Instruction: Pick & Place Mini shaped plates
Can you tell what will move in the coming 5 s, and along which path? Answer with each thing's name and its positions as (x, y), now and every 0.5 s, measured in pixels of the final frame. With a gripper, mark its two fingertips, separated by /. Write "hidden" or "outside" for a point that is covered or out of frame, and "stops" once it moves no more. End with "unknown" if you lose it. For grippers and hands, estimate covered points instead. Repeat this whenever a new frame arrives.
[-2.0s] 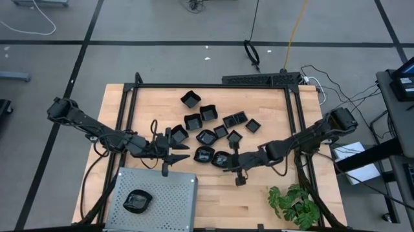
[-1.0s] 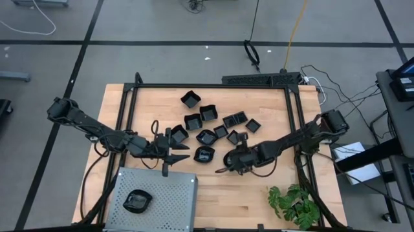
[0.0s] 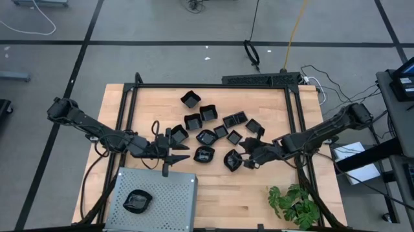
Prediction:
black leaf-shaped mini plate: (233, 160) (233, 160) (233, 160) (232, 161) (232, 165) (228, 151) (223, 124) (217, 124) (215, 124) (211, 127) (191, 148)
robot's left gripper: (190, 148)/(190, 156) (190, 149)/(190, 156) (190, 149)/(190, 156) (190, 149)/(190, 157) (190, 149)/(190, 157) (192, 145)/(192, 153) (202, 127)/(207, 138) (207, 114)/(213, 125) (209, 117)/(211, 121) (211, 123)/(211, 123) (188, 141)/(188, 141)
robot's right gripper: (239, 143)/(239, 143) (239, 153)/(239, 151) (239, 159)/(242, 153) (237, 162)/(240, 158) (237, 160)/(237, 160) (226, 147)/(226, 147) (230, 121)/(230, 121) (224, 119)/(224, 119) (224, 119)/(224, 119) (222, 129)/(224, 125) (223, 142)/(226, 134)

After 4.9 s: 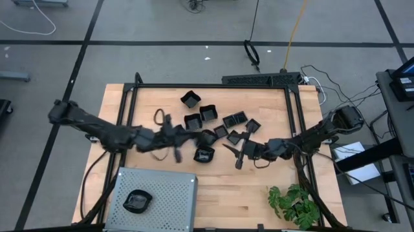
black leaf-shaped mini plate: (201, 137) (151, 189) (137, 194) (135, 197) (137, 200) stops
robot's left gripper: (195, 134)/(195, 134) (153, 183)/(152, 184) (136, 189)/(136, 189) (135, 189)/(135, 190) (133, 197)/(132, 200) (155, 172)/(152, 177) (190, 140)/(190, 144) (188, 106)/(191, 109) (199, 107)/(201, 111) (198, 97)/(204, 110) (197, 99)/(204, 111)
robot's right gripper: (222, 143)/(225, 135) (224, 141)/(227, 134) (224, 138)/(227, 131) (224, 138)/(227, 131) (224, 139)/(227, 131) (223, 142)/(226, 134) (223, 145)/(225, 138) (223, 135)/(228, 126) (218, 138)/(220, 128) (212, 147)/(212, 137) (213, 147)/(212, 140)

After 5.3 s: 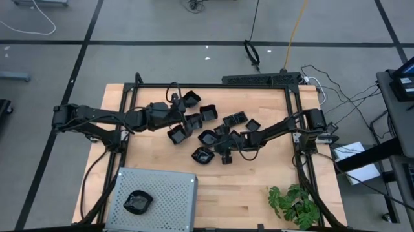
black leaf-shaped mini plate: (208, 137) (212, 135) (208, 133) (212, 140) (211, 150) (207, 152) (207, 154) (208, 157) (207, 156) stops
robot's left gripper: (198, 103)/(204, 115) (199, 106)/(204, 118) (199, 106)/(204, 117) (199, 106)/(204, 118) (199, 108)/(204, 119) (202, 118)/(204, 130) (204, 133)/(201, 146) (203, 148)/(195, 161) (204, 145)/(197, 159) (205, 143)/(200, 155) (199, 155)/(198, 156)
robot's right gripper: (215, 146)/(214, 142) (213, 144)/(213, 143) (210, 141)/(210, 140) (217, 148)/(217, 148) (217, 157)/(217, 157) (214, 158)/(214, 158) (225, 176)/(225, 176) (224, 164)/(224, 164) (219, 159)/(219, 159) stops

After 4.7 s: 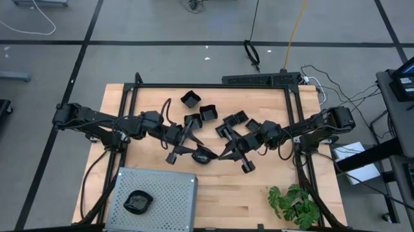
black leaf-shaped mini plate: (207, 152) (208, 153) (196, 156) (185, 158) (161, 169) (139, 187) (131, 200) (133, 202) stops
robot's left gripper: (204, 145)/(201, 153) (198, 156)/(197, 157) (197, 158)/(196, 159) (184, 158)/(184, 158) (151, 178)/(151, 178) (134, 185)/(134, 185) (125, 206)/(125, 206) (127, 205)/(127, 207) (129, 197)/(128, 199) (159, 149)/(157, 153) (168, 140)/(168, 143)
robot's right gripper: (219, 158)/(219, 158) (219, 158)/(219, 158) (217, 158)/(216, 157) (214, 158)/(210, 150) (213, 155)/(210, 147) (210, 148)/(208, 140) (209, 142)/(208, 134) (209, 143)/(208, 135) (209, 144)/(208, 136) (205, 145)/(207, 138) (207, 153)/(209, 147)

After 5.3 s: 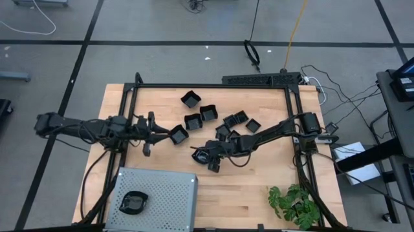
black leaf-shaped mini plate: (203, 155) (203, 157) (203, 156) (200, 142) (195, 125) (191, 108) (188, 111) (187, 111) (184, 115) (173, 129) (143, 168)
robot's left gripper: (171, 132)/(171, 135) (171, 132)/(171, 135) (171, 132)/(171, 135) (171, 131)/(171, 135) (172, 125)/(172, 128) (180, 114)/(183, 123) (182, 107)/(187, 117) (184, 110)/(185, 112) (182, 115)/(182, 115) (176, 120)/(177, 120) (144, 166)/(144, 166)
robot's right gripper: (205, 156)/(207, 150) (204, 152)/(205, 146) (205, 150)/(205, 147) (205, 152)/(205, 152) (199, 123)/(199, 123) (198, 104)/(198, 104) (195, 106)/(195, 106) (195, 106)/(195, 106) (197, 110)/(199, 108) (196, 126)/(198, 121) (196, 121)/(199, 118)

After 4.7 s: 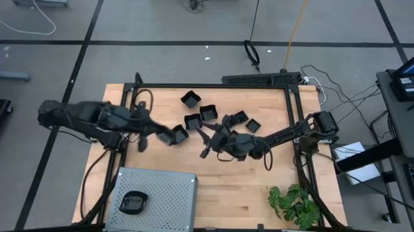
black leaf-shaped mini plate: (166, 137) (127, 189) (125, 201) (128, 202) stops
robot's left gripper: (165, 128)/(165, 128) (131, 180)/(131, 180) (131, 189)/(130, 189) (131, 192)/(131, 193) (133, 189)/(131, 194) (143, 184)/(138, 194) (161, 142)/(159, 153) (172, 130)/(169, 139) (159, 112)/(159, 121) (158, 112)/(159, 121) (157, 109)/(159, 117)
robot's right gripper: (196, 125)/(198, 121) (196, 122)/(198, 118) (196, 122)/(198, 118) (196, 122)/(198, 118) (196, 122)/(198, 118) (197, 130)/(200, 126) (218, 130)/(222, 127) (214, 135)/(217, 128) (240, 125)/(244, 119) (249, 128)/(253, 123) (247, 130)/(251, 126)

